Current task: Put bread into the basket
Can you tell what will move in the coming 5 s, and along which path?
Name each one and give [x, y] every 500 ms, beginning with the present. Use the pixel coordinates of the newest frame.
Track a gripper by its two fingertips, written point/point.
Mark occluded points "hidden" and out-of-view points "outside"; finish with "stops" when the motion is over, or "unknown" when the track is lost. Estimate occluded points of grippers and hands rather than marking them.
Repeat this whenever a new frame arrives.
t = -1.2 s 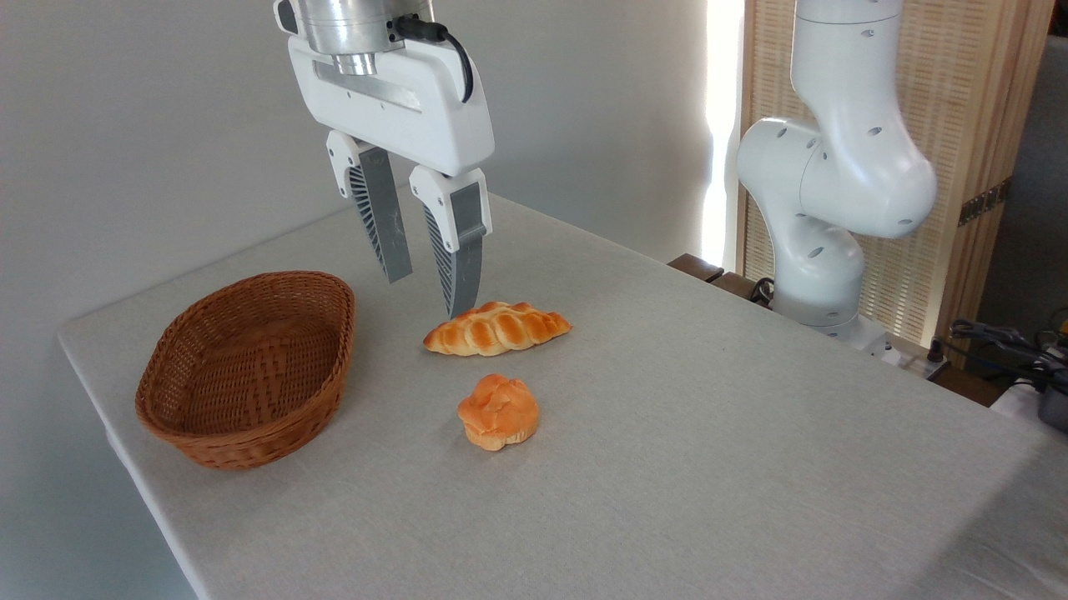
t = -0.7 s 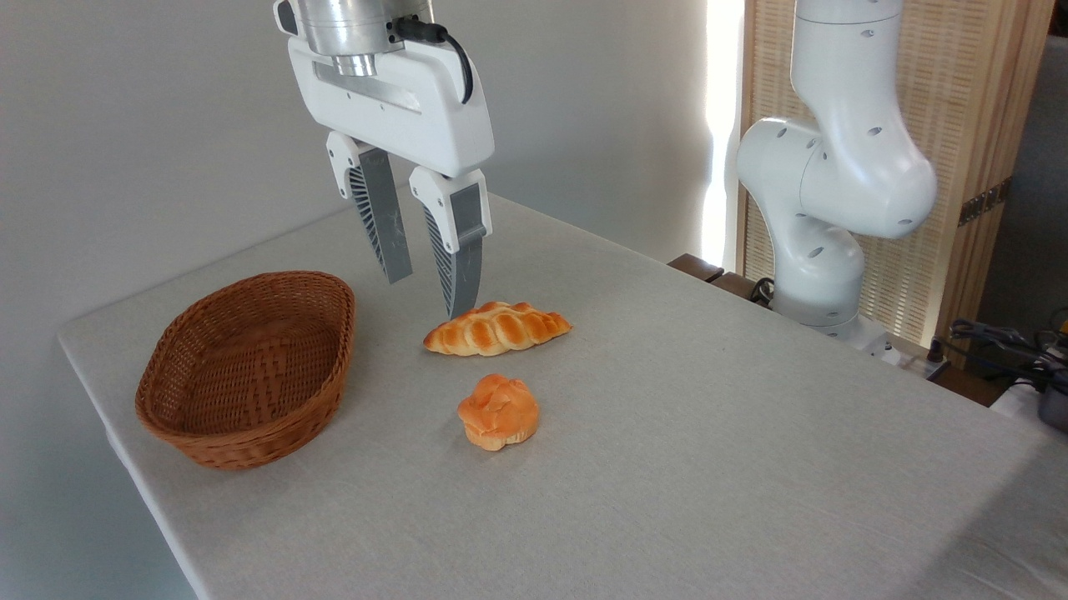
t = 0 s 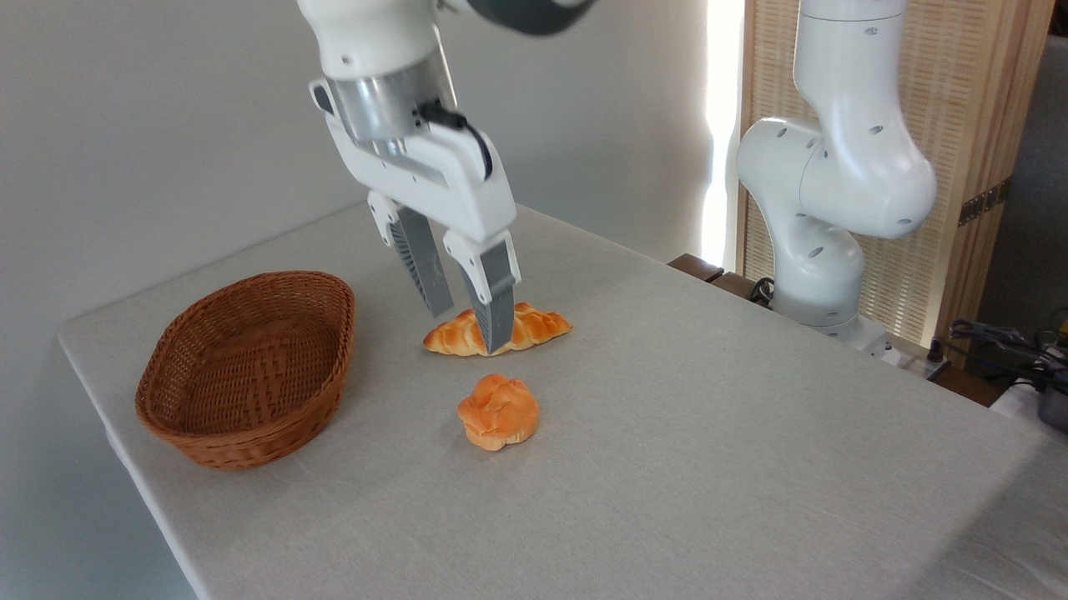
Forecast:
round orange bun: [499, 412] [499, 412] [499, 412] [499, 412] [499, 412] [499, 412] [498, 412] [497, 411] [461, 389] [373, 336] [316, 343]
robot gripper: [442, 312]/[499, 348] [487, 367]/[534, 405] [485, 376]/[531, 414] [472, 369]/[520, 408] [472, 370]/[520, 410] [475, 372]/[522, 412] [481, 380]/[526, 420] [484, 390]/[524, 425] [452, 368]/[485, 398] [369, 310]/[395, 339] [315, 315]/[345, 348]

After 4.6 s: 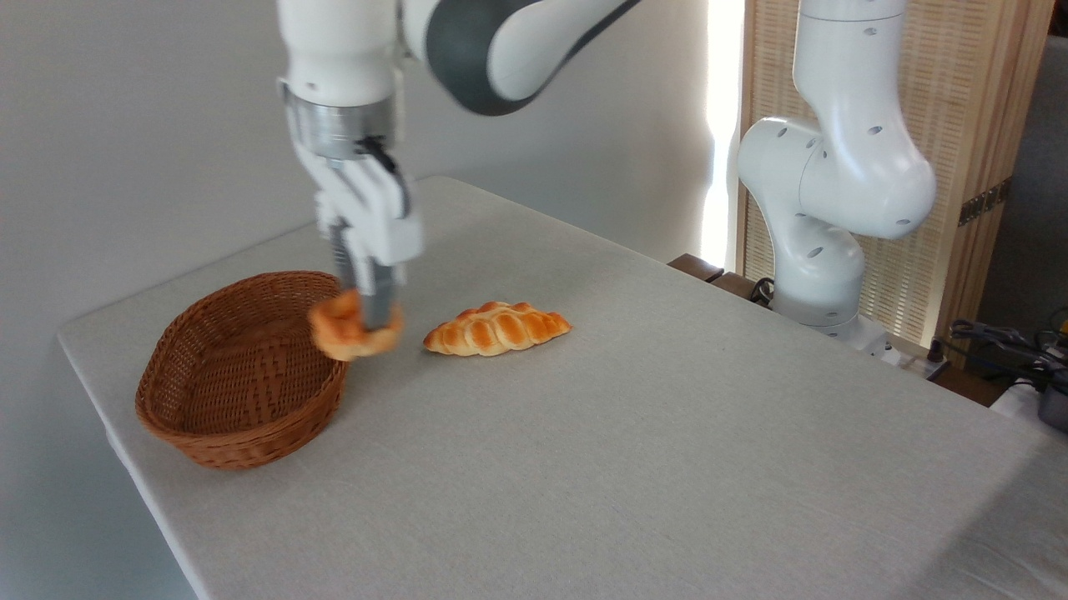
round orange bun: [355, 325] [306, 348] [256, 370] [217, 388] stops
robot gripper: [352, 298]/[377, 327] [306, 319]/[337, 353] [260, 340]/[296, 379] [224, 357]/[265, 402] [297, 303]/[339, 352] [384, 272]/[424, 313] [399, 273]/[449, 311] [413, 275]/[472, 312] [423, 284]/[487, 320] [426, 286]/[493, 323] [429, 288]/[497, 325]

